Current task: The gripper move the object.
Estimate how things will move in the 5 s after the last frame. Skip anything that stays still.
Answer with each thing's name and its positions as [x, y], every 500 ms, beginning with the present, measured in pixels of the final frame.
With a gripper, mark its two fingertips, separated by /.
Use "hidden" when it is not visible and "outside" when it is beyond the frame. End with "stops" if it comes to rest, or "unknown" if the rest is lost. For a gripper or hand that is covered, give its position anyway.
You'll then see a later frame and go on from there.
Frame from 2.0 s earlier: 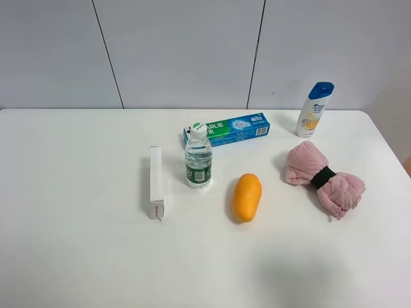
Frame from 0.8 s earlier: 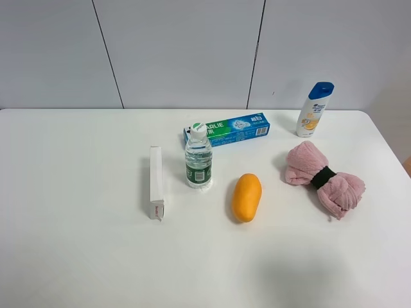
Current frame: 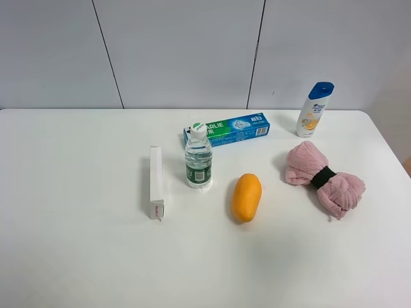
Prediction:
pink rolled towel with black band: [324, 179] [324, 179] [324, 179] [324, 179] [327, 180] [332, 183] [334, 90] [264, 24] [128, 17] [69, 75] [74, 142]
black robot gripper: outside outside [345, 150]/[369, 139] [326, 175]/[346, 162] [318, 189]/[333, 177] [320, 190]/[332, 182] [317, 102]/[330, 90] [247, 34]/[264, 22] [113, 26]/[128, 15] [62, 88]/[73, 73] [67, 153]/[77, 138]

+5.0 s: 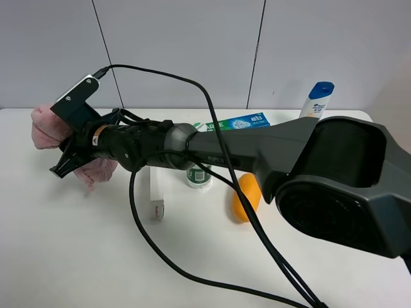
pink rolled towel with black band: [74, 147] [84, 167] [87, 173] [82, 171] [78, 176] stops
black robot gripper: [67, 158]/[77, 143] [78, 177]/[87, 163] [80, 182]/[89, 167] [73, 191]/[92, 164] [63, 182]/[78, 166] [63, 141]/[83, 144] [128, 126]/[150, 125] [238, 75]/[262, 65] outside outside outside

